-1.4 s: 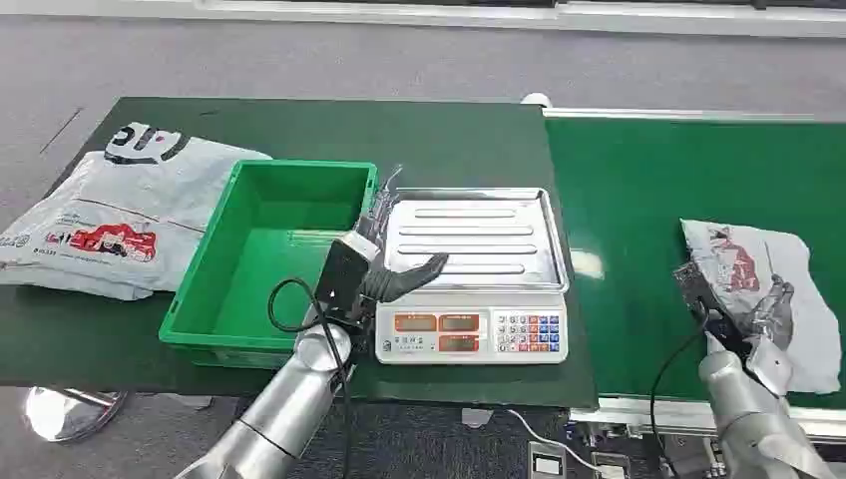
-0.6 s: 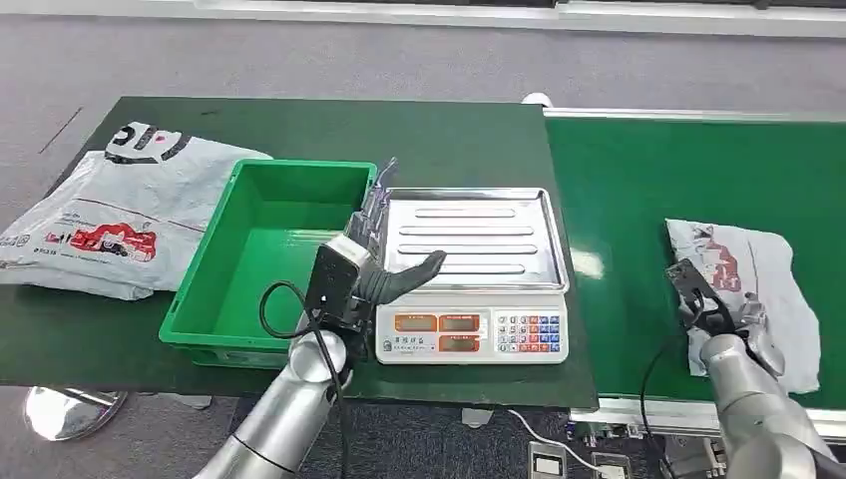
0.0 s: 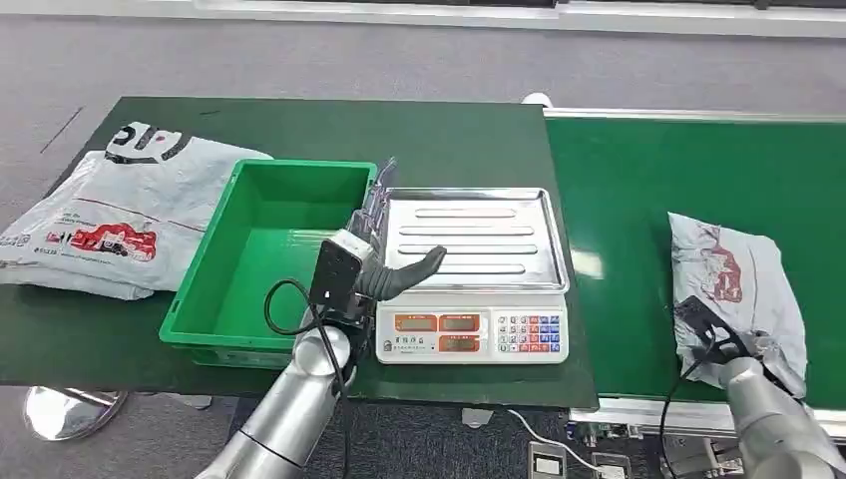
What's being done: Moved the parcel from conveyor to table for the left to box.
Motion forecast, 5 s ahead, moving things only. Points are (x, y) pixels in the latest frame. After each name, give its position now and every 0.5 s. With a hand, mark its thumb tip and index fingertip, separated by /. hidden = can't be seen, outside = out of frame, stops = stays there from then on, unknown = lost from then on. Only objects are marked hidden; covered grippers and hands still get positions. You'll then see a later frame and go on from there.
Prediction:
grey parcel with red print: (738, 303) (725, 286) (712, 268) (684, 253) (631, 240) (581, 225) (486, 222) (455, 225) (451, 226) (456, 232) (468, 237)
left robot hand: (444, 249)/(394, 159) (422, 249)/(367, 162) (400, 249)/(341, 166) (392, 249)/(331, 168) (404, 249)/(346, 167) (416, 249)/(361, 167) (427, 247)/(373, 161) (431, 245)/(379, 157) (431, 239)/(375, 147) (451, 230)/(393, 126) (467, 244)/(423, 150)
right robot hand: (724, 345)/(756, 335) (734, 319)/(763, 305) (744, 292)/(770, 276) (732, 270)/(757, 248) (687, 252)/(714, 222) (640, 226)/(667, 193) (505, 209)/(516, 171) (428, 230)/(432, 187) (419, 239)/(414, 148) (428, 226)/(438, 116) (492, 210)/(520, 128)

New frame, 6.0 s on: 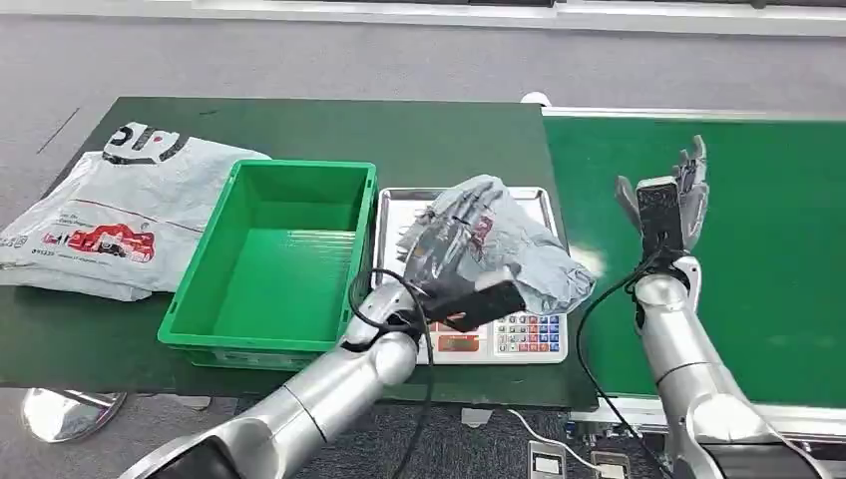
grey parcel with red print: (493, 247) (499, 253) (505, 259) (499, 263) (493, 267) stops
grey parcel with red print: hidden hidden (843, 262) (840, 270) (836, 277) (831, 284) (827, 290) (821, 295) (816, 298) (811, 301) (806, 303)
left robot hand: (500, 273)/(482, 198) (517, 325)/(512, 247) (534, 377)/(541, 295) (497, 340)/(502, 277) (460, 303)/(462, 259) (403, 243)/(402, 206) (372, 190)/(374, 157) (395, 184)/(396, 141) (437, 229)/(444, 178) (483, 277)/(479, 219) (493, 335)/(497, 255)
right robot hand: (620, 179)/(683, 152) (631, 185)/(693, 159) (642, 192)/(702, 167) (625, 210)/(684, 180) (608, 227)/(666, 193) (596, 226)/(654, 191) (596, 216)/(655, 182) (606, 218)/(663, 186) (613, 221)/(670, 192) (614, 225)/(670, 197) (615, 237)/(667, 207)

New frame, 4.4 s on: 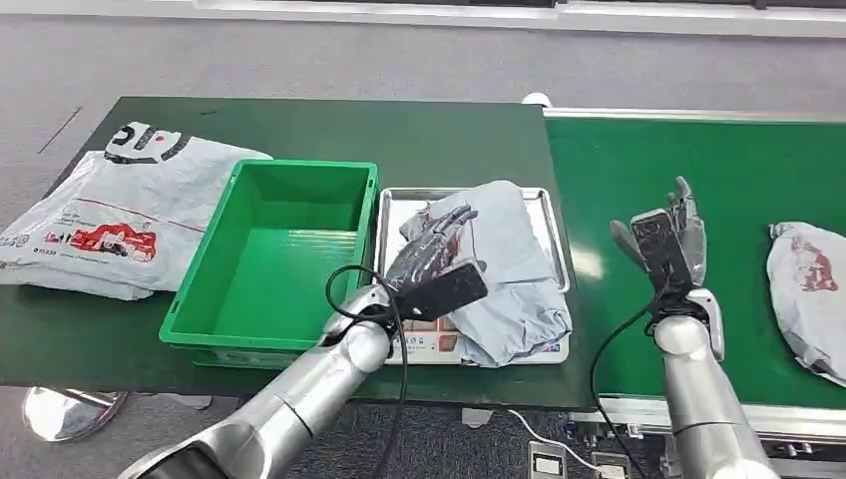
grey parcel with red print: (490, 269) (491, 270) (491, 272) (471, 261) (454, 237) (446, 209) (426, 162) (402, 129) (327, 117) (218, 110) (227, 183)
grey parcel with red print: (812, 300) (807, 302) (802, 305) (797, 306) (789, 308) (781, 309) (770, 310) (758, 310) (746, 309) (735, 307) (720, 300)
left robot hand: (481, 266)/(476, 212) (491, 324)/(494, 248) (494, 345)/(497, 272) (479, 314)/(476, 272) (463, 257)/(454, 232) (455, 196)/(436, 174) (428, 128)/(403, 114) (398, 85)/(371, 76) (317, 72)/(288, 65) (198, 67)/(167, 63) (233, 104)/(190, 74)
right robot hand: (613, 222)/(670, 195) (614, 235)/(667, 205) (611, 235)/(664, 201) (602, 221)/(657, 186) (598, 213)/(653, 179) (600, 210)/(653, 177) (610, 221)/(662, 189) (620, 230)/(670, 198) (625, 239)/(675, 206) (631, 253)/(681, 220) (648, 261)/(700, 230)

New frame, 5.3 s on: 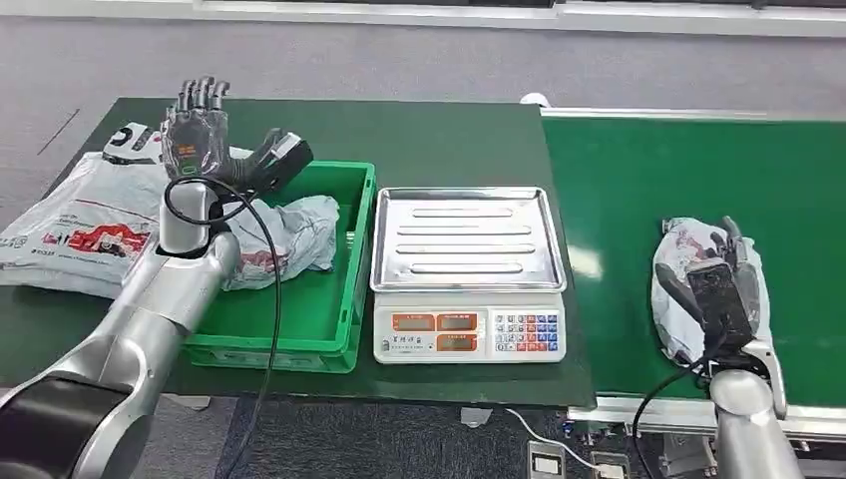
grey parcel with red print: (711, 295) (702, 295) (693, 296) (682, 298) (671, 300) (661, 302) (649, 303) (639, 304) (628, 302) (623, 300) (618, 299)
left robot hand: (276, 132)/(225, 83) (284, 130)/(238, 74) (312, 128)/(301, 90) (353, 128)/(341, 89) (357, 119)/(361, 87) (377, 124)/(366, 87) (415, 165)/(379, 102) (412, 190)/(376, 117) (417, 204)/(380, 129) (419, 205)/(383, 129) (427, 206)/(388, 124)
right robot hand: (660, 266)/(714, 236) (658, 266)/(713, 234) (656, 261)/(711, 228) (649, 253)/(706, 221) (646, 250)/(703, 218) (645, 249)/(702, 218) (648, 242)/(703, 212) (653, 250)/(713, 230) (654, 281)/(715, 268) (639, 306)/(693, 287) (609, 325)/(646, 295)

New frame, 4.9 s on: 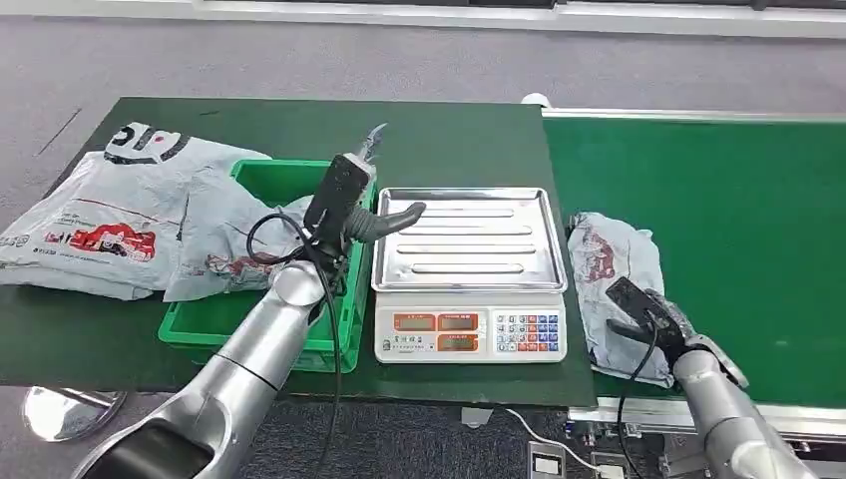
grey parcel with red print: (619, 299) (615, 299) (627, 305) (650, 256) (677, 195) (600, 215) (523, 235) (461, 255) (441, 262) stops
large grey parcel with red truck print: hidden hidden hidden hidden hidden hidden hidden hidden (843, 277) (839, 288) (835, 297)
left robot hand: (424, 205)/(386, 124) (436, 208)/(397, 122) (431, 217)/(391, 131) (424, 220)/(381, 135) (416, 222)/(370, 138) (415, 216)/(370, 134) (414, 210)/(369, 131) (414, 207)/(369, 128) (416, 209)/(373, 127) (426, 205)/(384, 122) (433, 223)/(401, 139)
right robot hand: (609, 323)/(649, 292) (608, 333)/(634, 303) (619, 336)/(641, 312) (657, 288)/(685, 268) (702, 228)/(739, 212) (623, 246)/(651, 222) (544, 265)/(564, 233) (484, 279)/(496, 242) (461, 278)/(472, 239) (455, 270)/(471, 222) (500, 250)/(531, 203)

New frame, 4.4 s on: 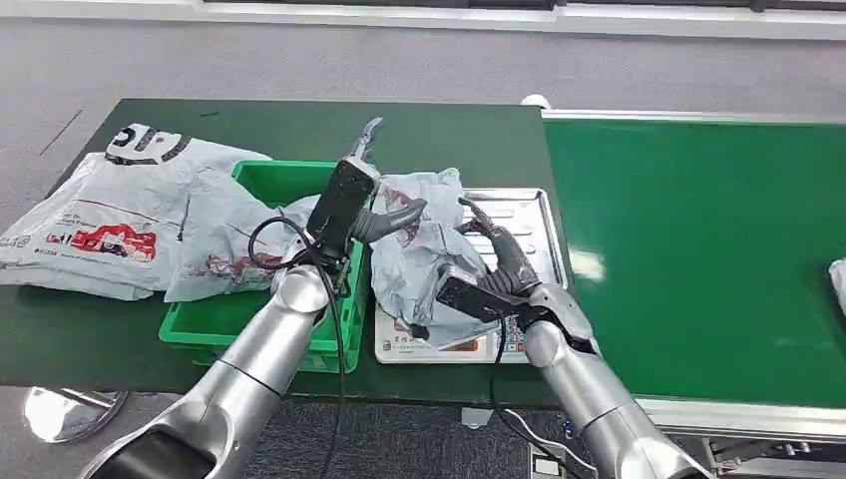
grey parcel with red print: (432, 258) (435, 260) (438, 261) (441, 262) (442, 263) (444, 264) (418, 189) (386, 95) (278, 136) (241, 176) (234, 179)
large grey parcel with red truck print: (839, 286) (835, 295) (831, 304) (827, 313) (823, 322) (819, 332) (815, 337) (810, 341) (802, 347) (797, 348) (789, 349)
left robot hand: (424, 201)/(381, 119) (431, 219)/(398, 136) (439, 238)/(415, 153) (447, 261)/(434, 182) (459, 293)/(456, 229) (471, 324)/(477, 276) (461, 247)/(460, 201) (446, 143)/(434, 95) (353, 165)/(348, 127) (321, 208)/(307, 164) (333, 214)/(295, 138)
right robot hand: (446, 274)/(459, 226) (491, 254)/(519, 207) (536, 234)/(579, 188) (575, 224)/(626, 180) (604, 229)/(655, 190) (633, 233)/(684, 200) (644, 225)/(695, 195) (650, 214)/(702, 185) (644, 216)/(695, 189) (638, 217)/(689, 191) (636, 220)/(689, 196)

